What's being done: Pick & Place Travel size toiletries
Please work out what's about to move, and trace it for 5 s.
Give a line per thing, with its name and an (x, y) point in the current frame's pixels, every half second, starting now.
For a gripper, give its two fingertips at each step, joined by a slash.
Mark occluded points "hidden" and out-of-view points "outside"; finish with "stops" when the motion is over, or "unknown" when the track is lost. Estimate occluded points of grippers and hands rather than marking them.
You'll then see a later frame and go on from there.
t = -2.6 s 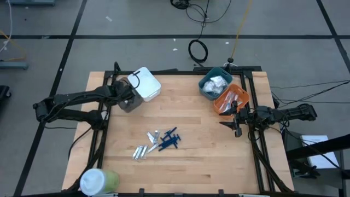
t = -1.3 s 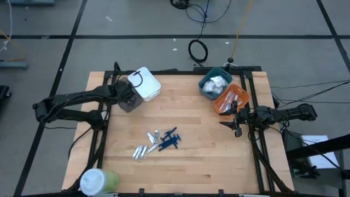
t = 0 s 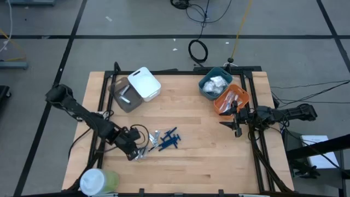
small silver toiletry tube: (136, 152) hidden hidden hidden hidden hidden hidden hidden hidden hidden (149, 135)
small silver toiletry tube: (139, 153) hidden hidden hidden hidden hidden hidden hidden hidden (151, 144) (151, 143)
small silver toiletry tube: (144, 152) (145, 152) (148, 152) (151, 152) stops
robot's left gripper: (136, 145)/(138, 149) (132, 152)/(134, 156) (142, 152)/(144, 156) (143, 140)/(146, 143) (147, 137)/(149, 141) (148, 133)/(150, 137) (148, 133)/(151, 140) (147, 132)/(149, 138) (144, 135)/(147, 138) (143, 139)/(144, 139) (146, 134)/(147, 134)

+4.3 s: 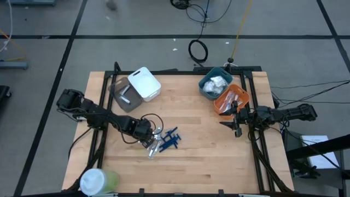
small silver toiletry tube: hidden (151, 138) hidden hidden hidden hidden hidden (129, 94) stops
robot's left gripper: (143, 138)/(144, 139) (143, 138)/(144, 139) (149, 122)/(150, 122) (141, 92)/(142, 93) (129, 84)/(130, 84) (124, 85)/(127, 86) (128, 90)/(134, 92) (152, 111)/(154, 118) (152, 128)/(152, 135) (155, 131)/(154, 138) (155, 132)/(155, 136)

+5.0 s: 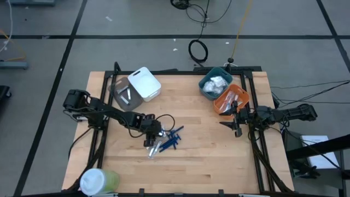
small silver toiletry tube: hidden hidden (158, 125) hidden hidden hidden hidden hidden hidden hidden (126, 104)
robot's left gripper: (155, 132)/(155, 136) (155, 132)/(156, 133) (156, 129)/(156, 130) (150, 113)/(151, 114) (136, 99)/(137, 100) (123, 95)/(125, 95) (120, 95)/(123, 95) (120, 95)/(123, 95) (142, 97)/(144, 99) (161, 107)/(164, 112) (172, 120)/(171, 129)

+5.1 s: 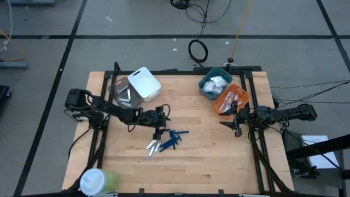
small silver toiletry tube: (165, 125) (165, 124) (165, 117) hidden hidden hidden hidden hidden hidden hidden hidden
robot's left gripper: (171, 121)/(171, 130) (166, 123)/(165, 130) (165, 119)/(166, 125) (164, 117)/(168, 121) (163, 115)/(168, 117) (160, 120)/(165, 122) (150, 122)/(153, 127) (160, 115)/(164, 119) (160, 111)/(165, 114) (160, 115)/(165, 119) (159, 119)/(162, 122)

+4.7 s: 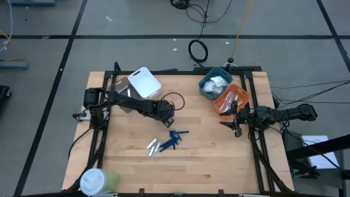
small silver toiletry tube: hidden hidden (166, 108) hidden hidden hidden hidden hidden hidden hidden (126, 103)
robot's left gripper: (159, 116)/(163, 120) (161, 119)/(162, 121) (166, 114)/(167, 116) (147, 97)/(148, 98) (124, 95)/(125, 95) (121, 95)/(123, 95) (121, 95)/(123, 95) (119, 95)/(126, 95) (134, 98)/(141, 102) (150, 125)/(154, 131) (152, 137)/(156, 144)

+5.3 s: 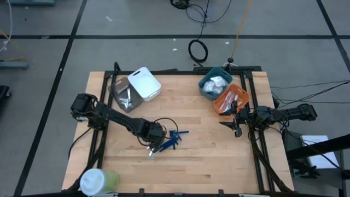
robot's left gripper: (151, 136)/(155, 143) (140, 135)/(146, 141) (144, 135)/(149, 141) (145, 136)/(150, 142) (152, 136)/(153, 138) (155, 135)/(155, 136) (158, 123)/(159, 124) (150, 108)/(150, 109) (129, 86)/(130, 86) (122, 82)/(123, 82) (121, 82)/(125, 82)

